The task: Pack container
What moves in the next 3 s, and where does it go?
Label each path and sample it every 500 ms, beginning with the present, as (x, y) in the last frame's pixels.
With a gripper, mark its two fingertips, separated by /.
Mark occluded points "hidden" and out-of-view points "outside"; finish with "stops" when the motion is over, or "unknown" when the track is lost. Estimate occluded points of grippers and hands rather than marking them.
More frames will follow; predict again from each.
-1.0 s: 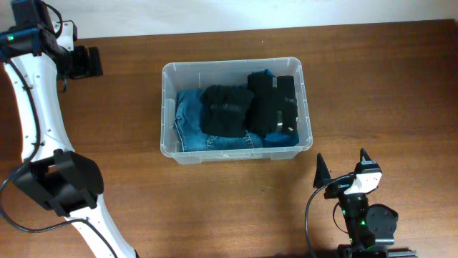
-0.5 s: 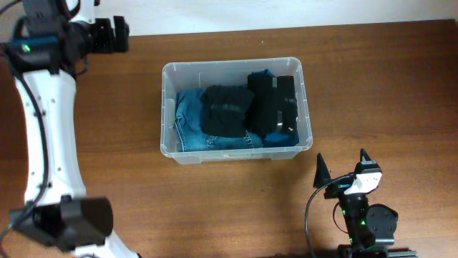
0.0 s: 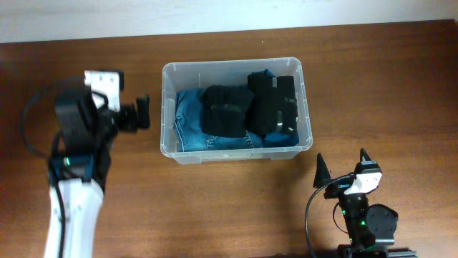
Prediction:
left gripper: (87, 95)/(146, 97) (109, 150)/(157, 151) (114, 156)/(156, 160) (112, 161)/(155, 163) stops

